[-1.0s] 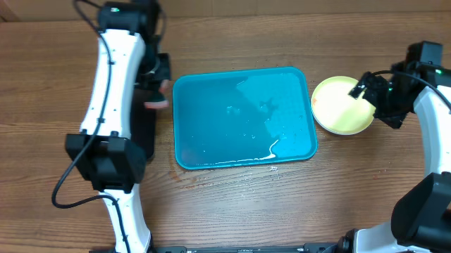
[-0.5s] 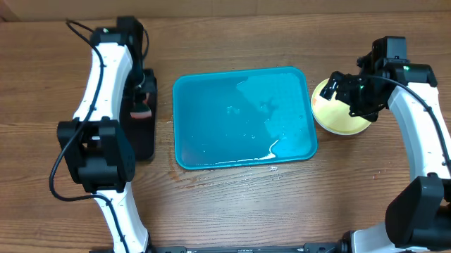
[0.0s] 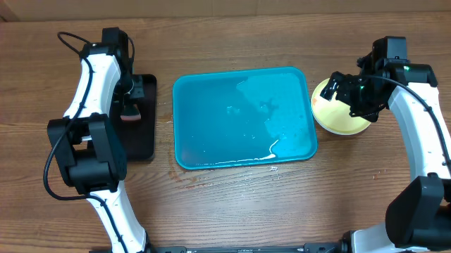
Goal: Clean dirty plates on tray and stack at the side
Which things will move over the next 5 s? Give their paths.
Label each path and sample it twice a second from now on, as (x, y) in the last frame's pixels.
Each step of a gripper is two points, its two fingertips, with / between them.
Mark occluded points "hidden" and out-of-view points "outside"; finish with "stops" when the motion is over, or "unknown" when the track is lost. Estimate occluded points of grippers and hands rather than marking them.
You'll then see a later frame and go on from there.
robot's left gripper: (127, 105)/(134, 104) (121, 110)/(146, 107) (96, 73)/(137, 65) (99, 74)/(139, 67) (99, 74)/(139, 67) (100, 74)/(140, 67) (100, 75)/(140, 67) (100, 75)/(140, 67) (100, 75)/(140, 67) (102, 71)/(145, 66) (74, 91)/(130, 94)
robot's right gripper: (322, 96)/(352, 109) (321, 97)/(352, 110) (325, 97)/(356, 109) (337, 115)/(376, 124) (339, 123)/(379, 132) (337, 100)/(380, 96) (321, 143)/(359, 135) (315, 148)/(352, 140) stops

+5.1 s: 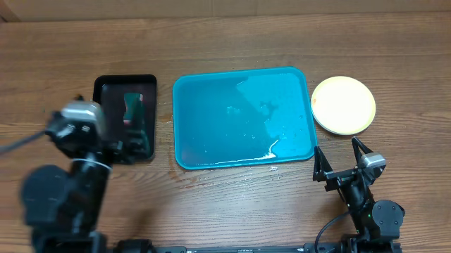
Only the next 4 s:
robot's left gripper: (85, 98)/(138, 101) (122, 135)/(164, 143) (130, 144)/(168, 152) stops

